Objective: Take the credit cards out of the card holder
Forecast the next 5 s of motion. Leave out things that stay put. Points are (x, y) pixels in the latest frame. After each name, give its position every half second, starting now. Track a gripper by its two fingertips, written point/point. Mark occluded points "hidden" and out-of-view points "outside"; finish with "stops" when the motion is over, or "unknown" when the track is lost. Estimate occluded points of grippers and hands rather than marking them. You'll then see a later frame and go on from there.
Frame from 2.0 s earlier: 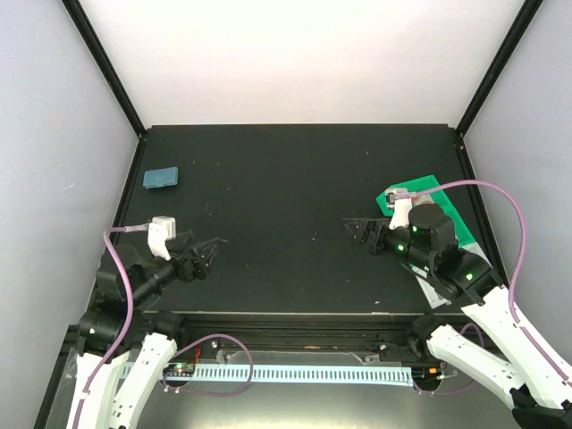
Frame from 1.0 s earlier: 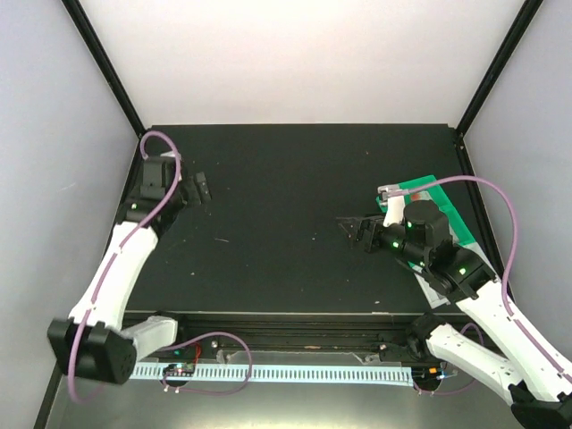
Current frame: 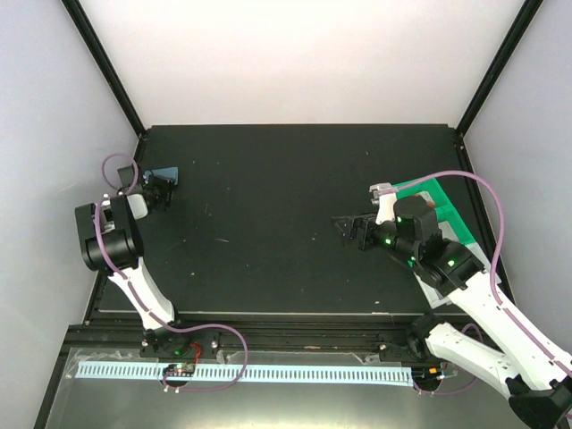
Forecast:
blue card holder: (161, 178) (161, 178) (161, 175) (168, 186) (192, 189) (233, 205) (265, 235) (280, 245) (288, 248) (296, 251) (328, 261)
robot's left gripper: (171, 192)/(173, 180) (170, 191)/(171, 180) (170, 184)/(170, 180) (174, 189)/(174, 188) (199, 199)/(199, 198) (237, 223)/(237, 222) (263, 254)/(263, 253) (274, 266)/(274, 266) (277, 268)/(277, 268) (273, 264)/(280, 267) (256, 263)/(275, 265)
robot's right gripper: (333, 221)/(362, 215) (334, 220)/(364, 215) (338, 220)/(369, 217) (345, 225)/(375, 222) (348, 233)/(377, 228) (344, 247)/(367, 243) (329, 252)/(339, 251) (303, 253)/(315, 251) (296, 253)/(301, 252) (305, 254)/(306, 253) (342, 251)/(344, 251)

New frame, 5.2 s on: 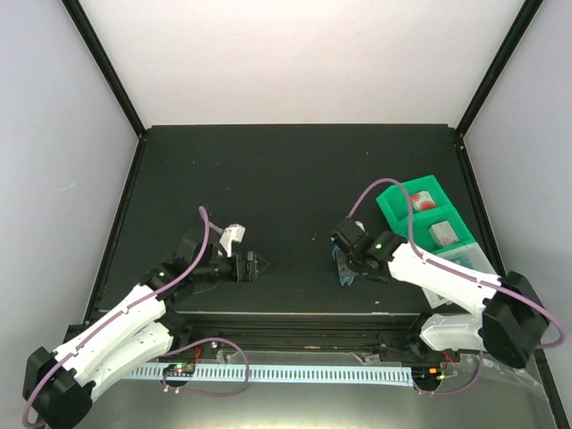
blue card holder: (345, 266) (318, 277) (317, 277) (317, 277) (317, 276) (312, 277) (297, 279) (287, 280) (286, 282) stops
robot's left gripper: (252, 263)/(273, 263) (251, 268)/(272, 266) (253, 272)/(273, 270) (252, 270)/(272, 270) (252, 270)/(272, 269) (251, 272)/(272, 271) (255, 273)/(271, 272) (255, 278)/(273, 276) (259, 279)/(274, 278) (263, 282)/(269, 281) (266, 281)/(268, 280)
robot's right gripper: (346, 263)/(348, 262) (311, 270)/(321, 267) (317, 268)/(326, 265) (315, 274)/(325, 271) (316, 271)/(321, 270) (318, 270)/(319, 270) (302, 270)/(302, 270) (292, 272)/(292, 272) (287, 272)/(287, 272) (301, 272)/(301, 272) (303, 277)/(314, 274)

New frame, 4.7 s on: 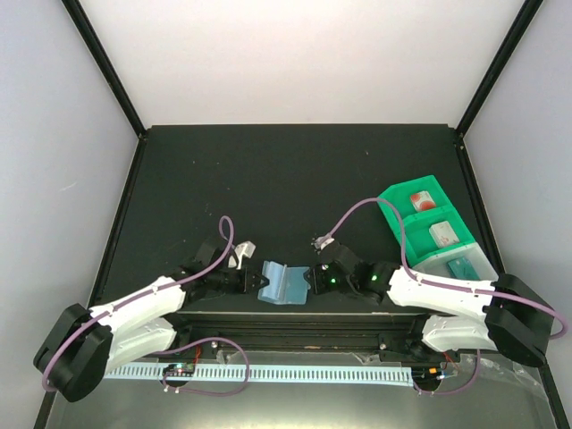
robot's right gripper: (305, 276)/(310, 274) (298, 276)/(310, 273) (287, 270)/(302, 268) (277, 285)/(292, 283) (270, 286)/(290, 284) (271, 286)/(289, 284) (276, 280)/(295, 277) (266, 290)/(283, 286) (286, 283)/(292, 281) (298, 280)/(298, 280) (287, 277)/(292, 276)

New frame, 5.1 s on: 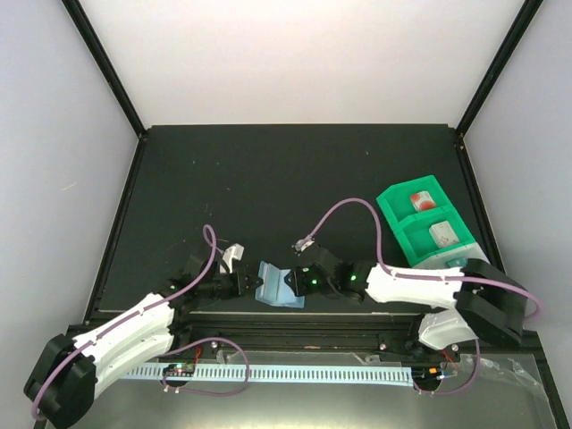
robot's right gripper: (285, 279)/(290, 278) (287, 289)/(292, 287) (286, 283)/(291, 281) (279, 283)/(285, 281) (289, 278)/(295, 277) (282, 280)/(288, 280) (278, 286)/(283, 285) (280, 285)/(283, 285) (277, 285)/(281, 284) stops

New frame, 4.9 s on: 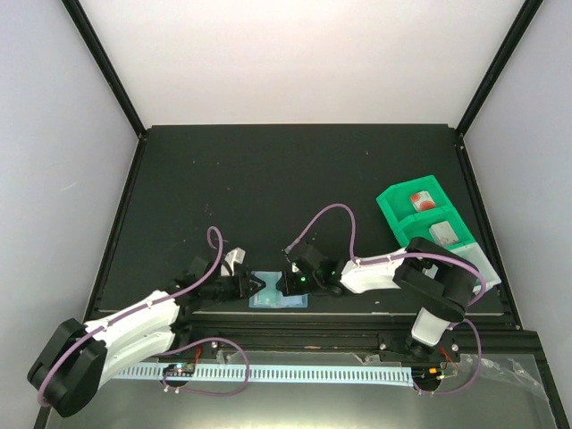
teal credit card: (267, 289) (271, 287) (272, 287) (274, 287) (277, 287) (280, 289) stops
robot's left gripper: (257, 287)/(265, 285) (263, 283)/(269, 281) (265, 284)/(272, 282) (266, 286)/(273, 283) (273, 286)/(280, 284) (278, 285)/(285, 283) (274, 285)/(282, 283) (271, 288)/(279, 287) (272, 288)/(280, 286) (276, 288)/(279, 287) (278, 287)/(279, 287)
robot's right gripper: (277, 287)/(278, 287) (277, 287)/(279, 287) (278, 287)/(280, 287) (285, 278)/(287, 278) (295, 277)/(299, 276) (300, 272)/(304, 272) (297, 275)/(301, 274) (290, 283)/(294, 283) stops

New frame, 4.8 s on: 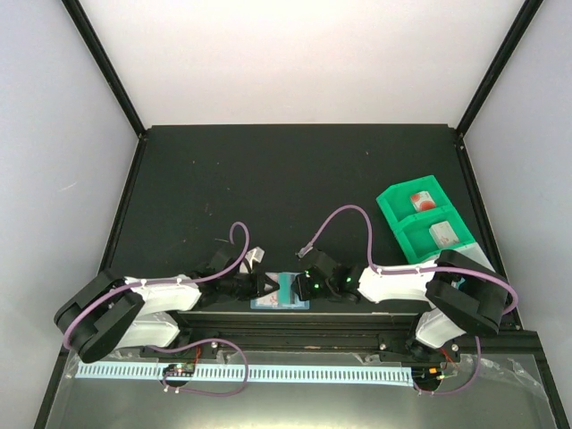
teal credit card: (284, 289) (282, 287) (278, 281) (271, 265) (281, 264) (291, 269) (297, 271) (298, 268) (321, 249) (374, 231) hidden
robot's left gripper: (278, 287)/(278, 287) (281, 289)/(281, 289) (273, 282)/(273, 282) (263, 266)/(263, 266) (274, 267)/(274, 267) (285, 274)/(285, 274) (287, 276)/(287, 276) (267, 254)/(280, 266) (261, 253)/(276, 264) (276, 255)/(295, 268) (263, 251)/(283, 265)
robot's right gripper: (293, 287)/(296, 286) (293, 287)/(296, 286) (293, 286)/(297, 285) (299, 282)/(304, 281) (299, 256)/(306, 258) (300, 256)/(309, 263) (302, 264)/(308, 268) (310, 265)/(310, 265) (334, 253)/(334, 253) (373, 224)/(373, 224) (443, 235)/(443, 235)

